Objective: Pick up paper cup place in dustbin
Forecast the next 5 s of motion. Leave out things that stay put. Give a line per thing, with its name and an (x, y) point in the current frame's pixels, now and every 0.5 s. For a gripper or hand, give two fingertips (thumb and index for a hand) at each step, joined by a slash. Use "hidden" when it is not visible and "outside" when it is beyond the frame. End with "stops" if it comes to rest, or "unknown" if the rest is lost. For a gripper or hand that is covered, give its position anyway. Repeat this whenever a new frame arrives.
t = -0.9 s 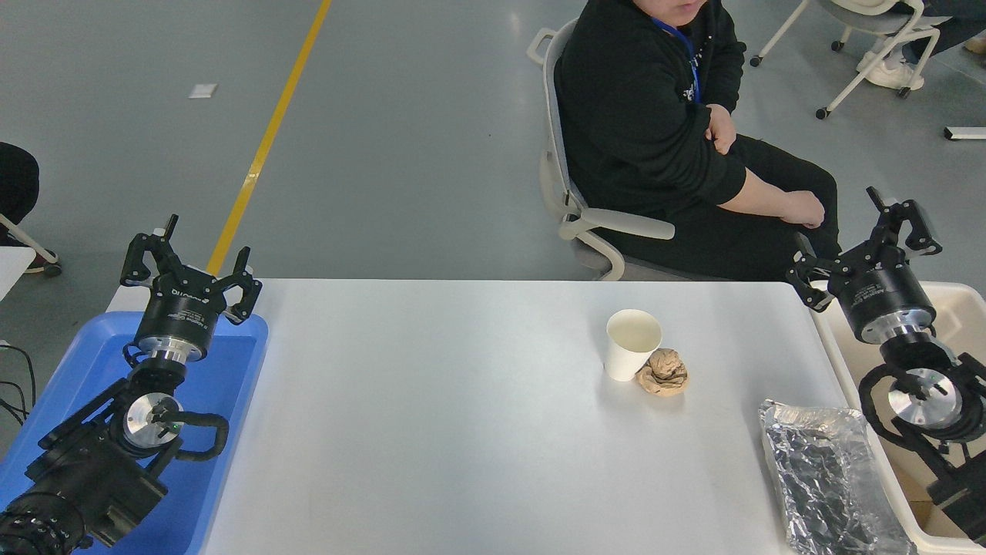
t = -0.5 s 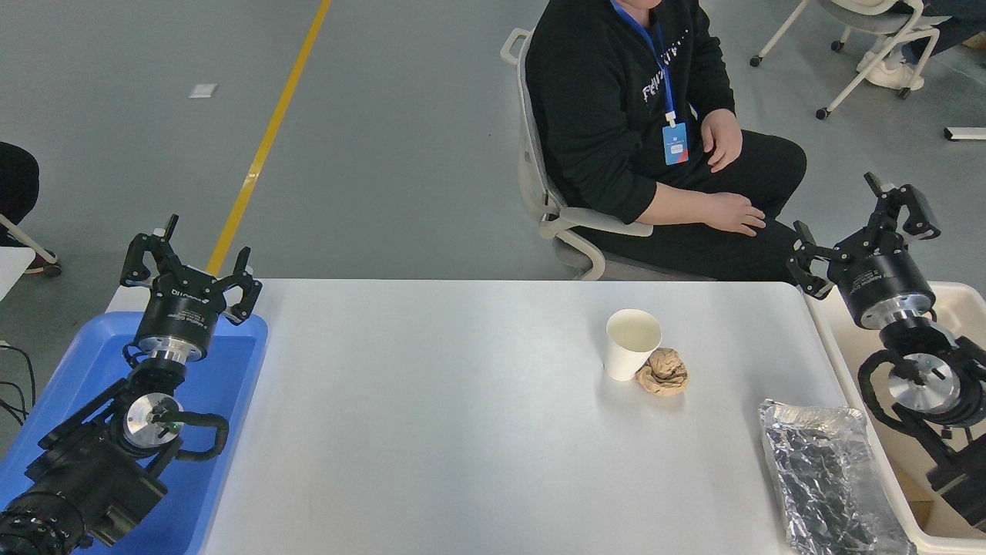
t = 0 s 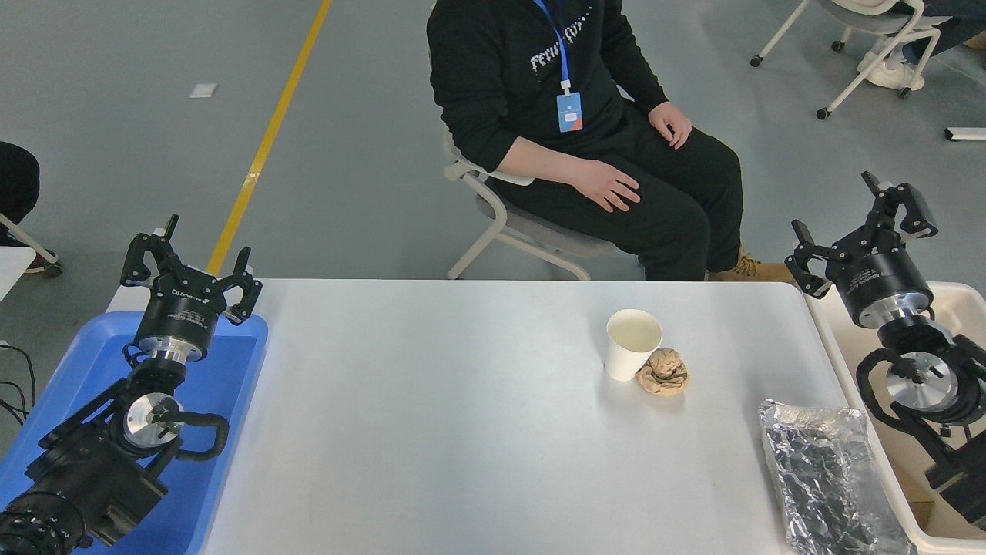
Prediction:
human hand on the left: (624, 174)/(639, 187) (502, 129)/(518, 142) (406, 94)/(420, 107) (334, 66)/(347, 79) (302, 50)/(314, 61) (279, 37)/(291, 48) (323, 45)/(329, 61) (334, 31)/(342, 47) (334, 14)/(341, 27) (339, 7)/(344, 19) outside
human hand on the right: (669, 139)/(675, 148) (550, 98)/(558, 107) (462, 50)/(474, 61) (391, 35)/(400, 43) (345, 30)/(354, 40) (316, 29)/(324, 39) (328, 52)/(336, 67) (337, 35)/(345, 51) outside (368, 6)/(374, 17) outside
robot's right gripper: (860, 176)/(796, 221) (844, 175)/(784, 221) (809, 173)/(764, 226) (768, 192)/(778, 251) (765, 163)/(807, 208) (725, 172)/(787, 198) (693, 207)/(761, 230) (671, 210)/(742, 231) (646, 259)/(713, 272) (628, 302)/(688, 308) (634, 326)/(687, 332)

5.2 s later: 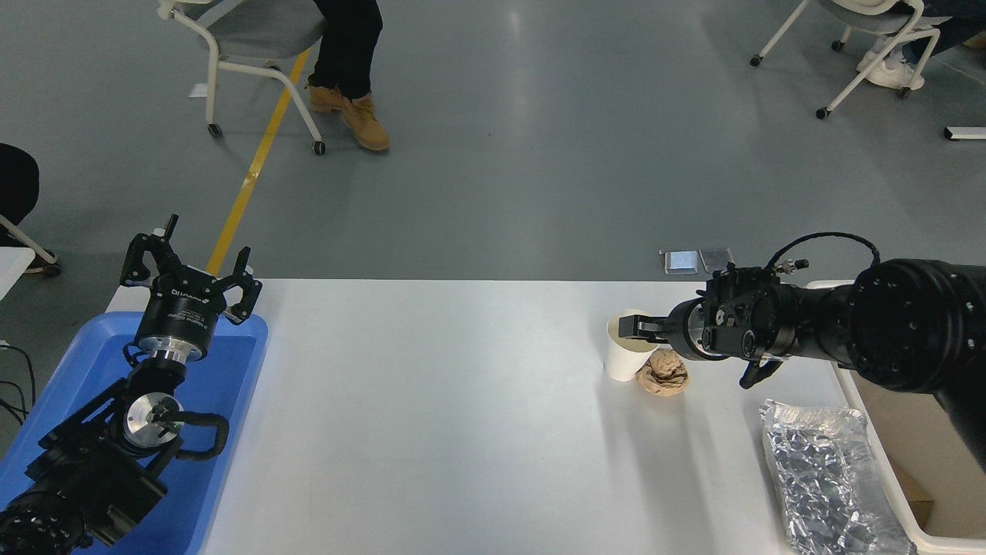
white paper cup: (632, 344) (632, 344) (621, 326) (640, 278) (690, 140) (756, 115) (853, 149) (931, 265) (943, 350) hidden hidden
human hand on the left: outside outside (582, 39)/(573, 57) (611, 94)/(601, 109) (636, 135)/(636, 155) (653, 179)/(651, 199) (676, 236)/(673, 253) (670, 181)/(662, 191) (596, 20)/(587, 32) outside outside
human hand on the right: outside outside (650, 15)/(658, 26) (675, 183)/(685, 196) (669, 236)/(675, 250) (670, 234)/(676, 247) (677, 214)/(682, 225) (699, 103)/(701, 114) (684, 16)/(682, 30) (687, 12)/(689, 26) outside
robot's right gripper: (641, 334)/(674, 337) (655, 339)/(655, 339) (646, 320)/(646, 320) (689, 229)/(689, 229) (732, 118)/(732, 118) (770, 97)/(770, 97) (894, 165)/(894, 165) (954, 292)/(954, 292) (962, 365)/(978, 400) (943, 367)/(962, 428) (857, 228)/(890, 277)

